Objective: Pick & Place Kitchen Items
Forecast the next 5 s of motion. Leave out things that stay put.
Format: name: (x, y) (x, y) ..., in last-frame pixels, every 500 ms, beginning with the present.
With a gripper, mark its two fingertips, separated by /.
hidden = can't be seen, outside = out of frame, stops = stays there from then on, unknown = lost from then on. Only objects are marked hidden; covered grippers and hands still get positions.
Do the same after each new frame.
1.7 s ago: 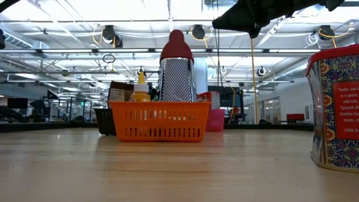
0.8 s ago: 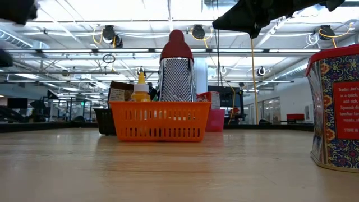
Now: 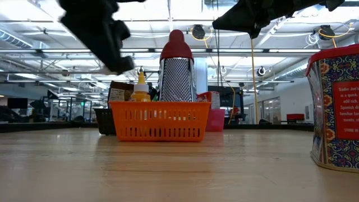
small spice bottle with dark cap: (116, 66) (142, 66) (167, 66) (172, 66) (172, 66) (172, 66) (173, 65) (174, 65) hidden hidden hidden
robot's left gripper: (121, 71)/(118, 69) (169, 66)/(168, 65) (175, 71)/(175, 70) (175, 71)/(175, 69) (175, 70)/(175, 69) (176, 70)/(176, 69) (176, 69)/(176, 68) (177, 69)/(178, 68) (181, 66)/(184, 62) (156, 77)/(150, 65) (63, 84)/(35, 67)

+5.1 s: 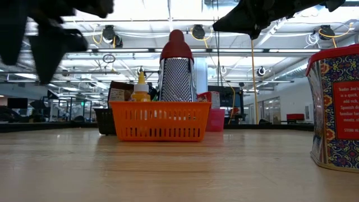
small spice bottle with red cap: hidden hidden hidden hidden hidden hidden hidden hidden (118, 36) (149, 35) (172, 41)
robot's left gripper: (45, 83)/(10, 64) outside outside outside outside outside outside outside (67, 61)/(61, 57) (156, 36)/(154, 34) (175, 50)/(174, 49)

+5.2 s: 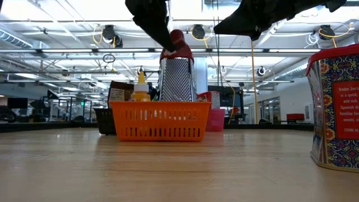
robot's left gripper: (175, 52)/(174, 51) (175, 51)/(175, 50) (177, 50)/(177, 48) (178, 50)/(178, 46) stops
robot's right gripper: (217, 30)/(217, 31) (217, 30)/(217, 31) (217, 30)/(217, 31) (217, 31)/(217, 31) (247, 8)/(245, 9) outside outside outside outside outside outside

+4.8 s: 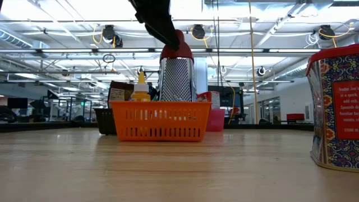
small spice bottle with black cap: hidden hidden hidden hidden hidden hidden hidden (263, 38) (239, 45) (212, 63) (194, 82)
robot's left gripper: (179, 50)/(179, 45) (179, 50)/(179, 45) (179, 50)/(179, 45) (179, 50)/(179, 45) (179, 50)/(179, 45) (179, 50)/(179, 45) (179, 50)/(179, 45) (179, 50)/(179, 45) (185, 45)/(186, 40) stops
robot's right gripper: outside outside outside outside outside outside (337, 59)/(332, 64) (264, 34)/(263, 39) (233, 35)/(232, 40) (208, 55)/(208, 59) (192, 75)/(192, 77)

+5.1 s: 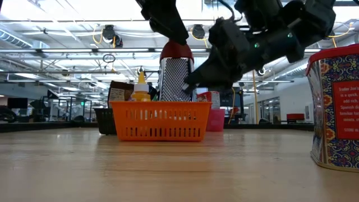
patterned paprika tin with red lid: (343, 108) (343, 108) (343, 108) (343, 108) (343, 108) (343, 108) (343, 108) (343, 108) (349, 108) (351, 108) (342, 106)
robot's right gripper: (191, 80)/(191, 83) (190, 86)/(191, 89) (190, 85)/(191, 90) (200, 64)/(196, 73) (266, 31)/(247, 48) (308, 19)/(263, 57) outside/(299, 55) outside/(295, 71) outside/(304, 84) outside/(303, 120) outside/(317, 128)

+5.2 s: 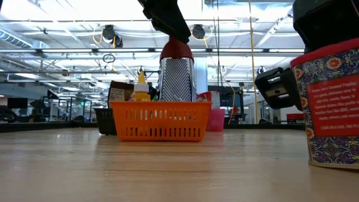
patterned paprika tin with red lid: (336, 105) (298, 72) (257, 19) (239, 4) (237, 2) (235, 3) (235, 3) (235, 1) stops
robot's left gripper: (189, 42)/(190, 37) (189, 42)/(190, 37) (189, 41)/(191, 36) (198, 33)/(201, 26) (209, 19)/(214, 9) (211, 15)/(216, 6) (212, 14)/(217, 5) (214, 9)/(218, 2) (213, 11)/(217, 5) (216, 5)/(218, 0) (217, 1)/outside
robot's right gripper: outside/(318, 127) (322, 101)/(284, 106) (254, 25)/(241, 32) (239, 4)/(236, 9) (237, 3)/(236, 7) (232, 10)/(232, 13) (231, 6)/(230, 11) stops

